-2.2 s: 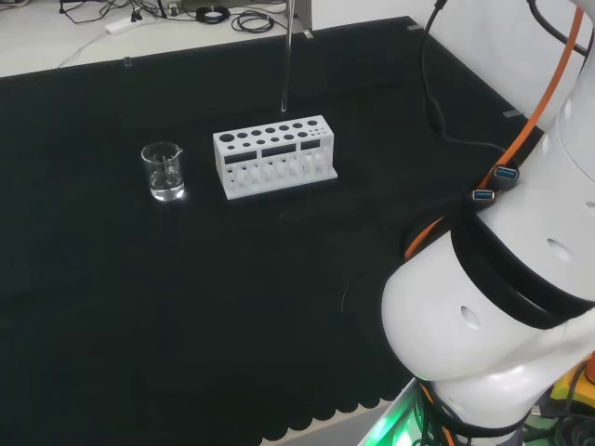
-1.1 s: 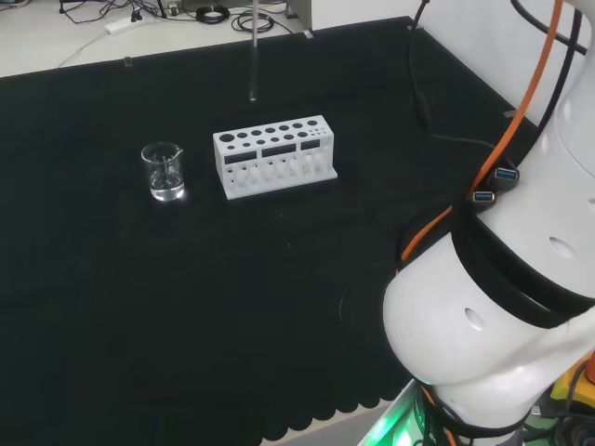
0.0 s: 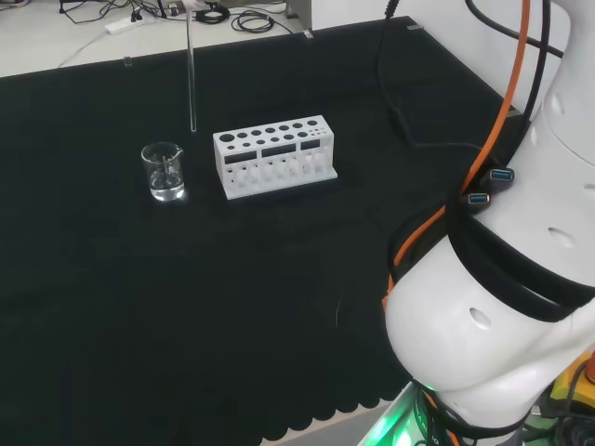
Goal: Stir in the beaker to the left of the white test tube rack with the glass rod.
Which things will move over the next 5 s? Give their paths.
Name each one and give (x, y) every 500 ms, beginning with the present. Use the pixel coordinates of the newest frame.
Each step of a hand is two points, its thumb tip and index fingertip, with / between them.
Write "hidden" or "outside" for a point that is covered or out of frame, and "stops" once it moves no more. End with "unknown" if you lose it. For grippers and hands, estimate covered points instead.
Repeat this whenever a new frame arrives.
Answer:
glass stirring rod: (191, 63) (178, 65) (172, 66) (164, 74) (153, 86) (153, 92) (160, 100) (161, 112) (159, 122) (154, 124) (152, 121)
five-fingered robot hand: (191, 5)/(183, 0) (177, 7)/(170, 1) (170, 9)/(163, 2) (161, 17)/(153, 10) (148, 27)/(140, 19) (147, 33)/(139, 23) (155, 41)/(147, 31) (157, 55)/(150, 45) (156, 68)/(148, 57) (151, 70)/(143, 59) (148, 65)/(141, 55)

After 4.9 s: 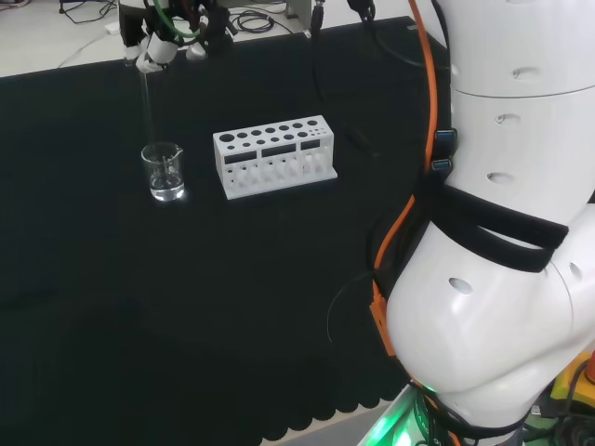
glass stirring rod: (149, 122) (165, 120) (160, 128) (146, 128) (148, 123) (158, 125) (167, 131) (160, 137) (149, 133) (151, 125) (161, 122)
five-fingered robot hand: (145, 66)/(138, 56) (160, 63)/(152, 53) (155, 74)/(146, 63) (141, 74)/(133, 64) (144, 66)/(136, 56) (155, 69)/(146, 59) (164, 77)/(156, 66) (157, 86)/(148, 75) (143, 81)/(134, 70) (143, 69)/(135, 59) (155, 65)/(147, 55)

